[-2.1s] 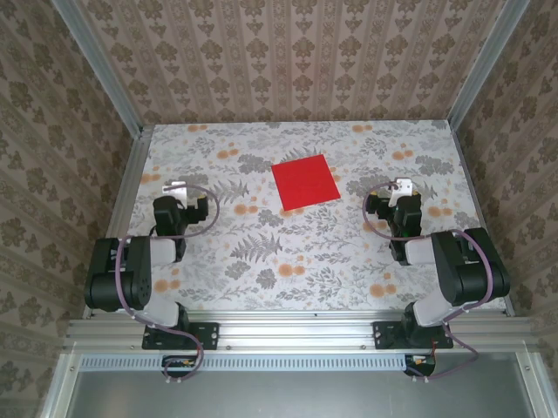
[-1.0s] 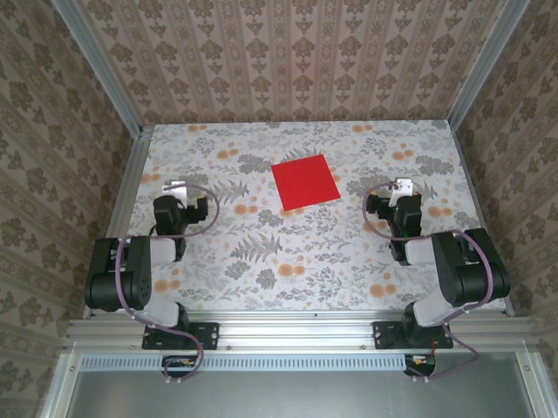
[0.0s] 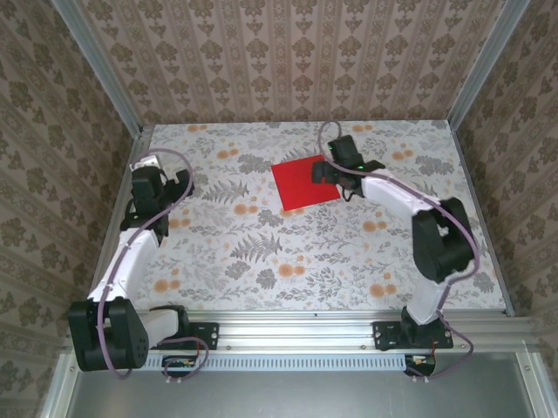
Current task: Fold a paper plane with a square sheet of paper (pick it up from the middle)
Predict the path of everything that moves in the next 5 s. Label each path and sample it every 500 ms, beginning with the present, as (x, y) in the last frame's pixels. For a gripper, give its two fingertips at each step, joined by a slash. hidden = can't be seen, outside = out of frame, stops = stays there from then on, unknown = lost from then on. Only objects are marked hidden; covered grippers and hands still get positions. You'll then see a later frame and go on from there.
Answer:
red paper sheet: (305, 182) (305, 182) (308, 192) (312, 215) (312, 215) (311, 216) (312, 216) (312, 215) (299, 212) (287, 213) (292, 219)
robot's left gripper: (151, 187)/(181, 176) (159, 189)/(189, 179) (160, 190)/(189, 178) (168, 194)/(196, 181) (183, 203)/(210, 192) (191, 203)/(217, 192) (198, 200)/(225, 192) (199, 202)/(225, 193) (213, 217)/(236, 206) (246, 221)/(263, 213) (270, 217)/(282, 212)
robot's right gripper: (319, 172)/(349, 173) (291, 187)/(318, 185) (294, 200)/(321, 197) (304, 228)/(333, 224) (300, 213)/(329, 209) (300, 218)/(328, 213) (302, 218)/(326, 213) (307, 216)/(324, 213) (293, 215)/(300, 216) (291, 213)/(296, 216) (296, 218)/(304, 223)

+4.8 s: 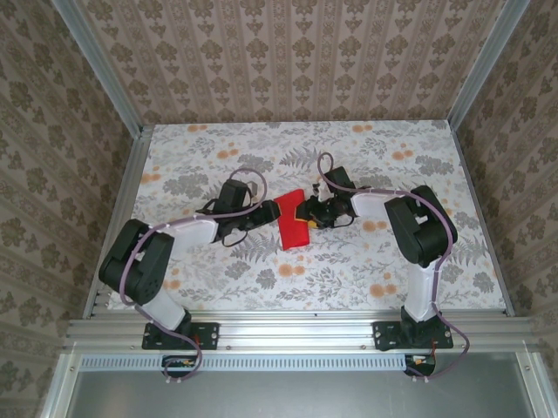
robot's left gripper: (263, 218)/(277, 212) (280, 215)/(284, 213) (284, 220)/(285, 220) (285, 220)/(286, 219) (285, 217)/(289, 216) (274, 213)/(288, 207) (273, 215)/(286, 210) (265, 214)/(278, 210) (257, 213)/(270, 208) (258, 213)/(271, 208) (275, 213)/(283, 210)
robot's right gripper: (295, 218)/(303, 222) (296, 219)/(305, 223) (299, 217)/(310, 222) (298, 217)/(314, 218) (299, 217)/(311, 217) (306, 218)/(316, 219) stops

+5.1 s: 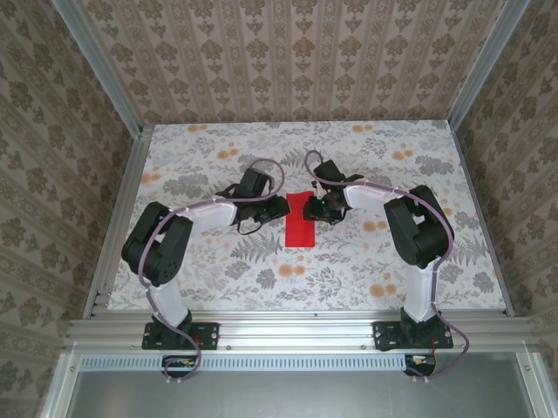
robot's left gripper: (280, 213)/(287, 210) (289, 215)/(293, 214) (288, 221)/(291, 220) stops
robot's right gripper: (307, 218)/(317, 219) (307, 218)/(317, 219) (307, 218)/(317, 219) (306, 209)/(316, 211) (302, 215)/(307, 217) (307, 223)/(312, 224) (303, 226)/(308, 228) (306, 231)/(310, 232) (307, 246)/(311, 247) (307, 248)/(311, 250) (304, 203)/(308, 204)

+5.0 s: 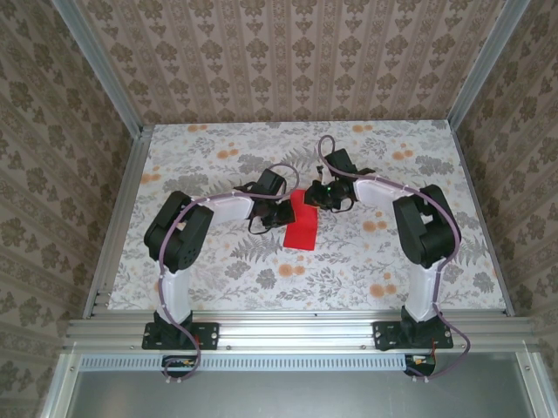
red paper sheet: (302, 219) (302, 222) (303, 221) (303, 221) (303, 221) (303, 221) (302, 220) (291, 226) (282, 230) stops
robot's left gripper: (289, 222)/(291, 221) (289, 222)/(291, 221) (289, 222)/(291, 221) (289, 222)/(291, 222) (290, 222)/(291, 221) (289, 222)/(291, 222) (288, 223)/(291, 222) (285, 209)/(288, 208) (283, 215)/(286, 214) stops
robot's right gripper: (305, 203)/(308, 204) (311, 205)/(314, 206) (310, 199)/(314, 201) (314, 191)/(318, 193) (307, 204)/(310, 206) (310, 220)/(313, 221) (313, 223)/(316, 223) (296, 227)/(298, 228) (294, 228)/(296, 228) (289, 225)/(292, 225) (292, 234)/(294, 235)

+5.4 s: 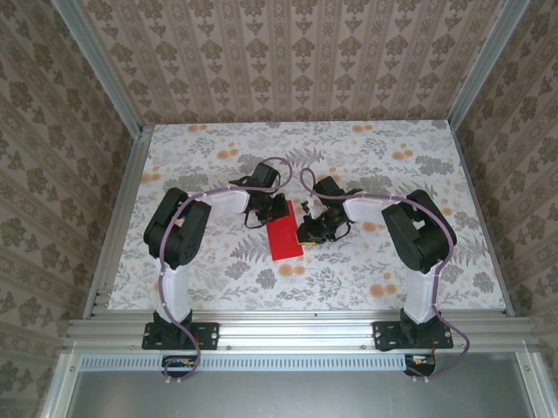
robot's left gripper: (283, 215)/(286, 214) (286, 215)/(288, 214) (294, 209)/(297, 208) (293, 212)/(295, 211) (293, 212)/(295, 211) (293, 212)/(295, 211) (293, 212)/(295, 211) (292, 212)/(294, 211) (291, 212)/(294, 210) (291, 211)/(296, 209) (291, 216)/(295, 213)
robot's right gripper: (298, 243)/(300, 243) (299, 248)/(302, 249) (300, 248)/(302, 249) (300, 246)/(303, 246) (291, 232)/(294, 233) (293, 238)/(296, 239) (301, 251)/(304, 252) (292, 234)/(295, 235) (290, 232)/(293, 233) (292, 237)/(295, 238) (292, 238)/(295, 239)

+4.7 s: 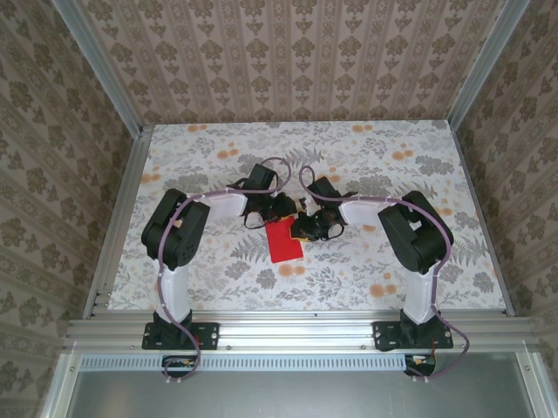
robot's left gripper: (290, 215)/(295, 212) (293, 216)/(296, 214) (291, 215)/(294, 214) (290, 214)/(292, 213) (290, 214)/(291, 213) (290, 211)/(292, 210) (289, 210)/(292, 209) (287, 204)/(290, 202) (275, 189)/(281, 186) (239, 198)/(258, 188) (226, 228)/(247, 214)
robot's right gripper: (291, 238)/(295, 239) (292, 238)/(295, 239) (294, 240)/(296, 240) (295, 241)/(297, 241) (302, 253)/(304, 253) (301, 247)/(304, 247) (294, 245)/(298, 245) (295, 246)/(298, 247) (295, 246)/(299, 246) (282, 224)/(292, 224) (277, 228)/(291, 226)

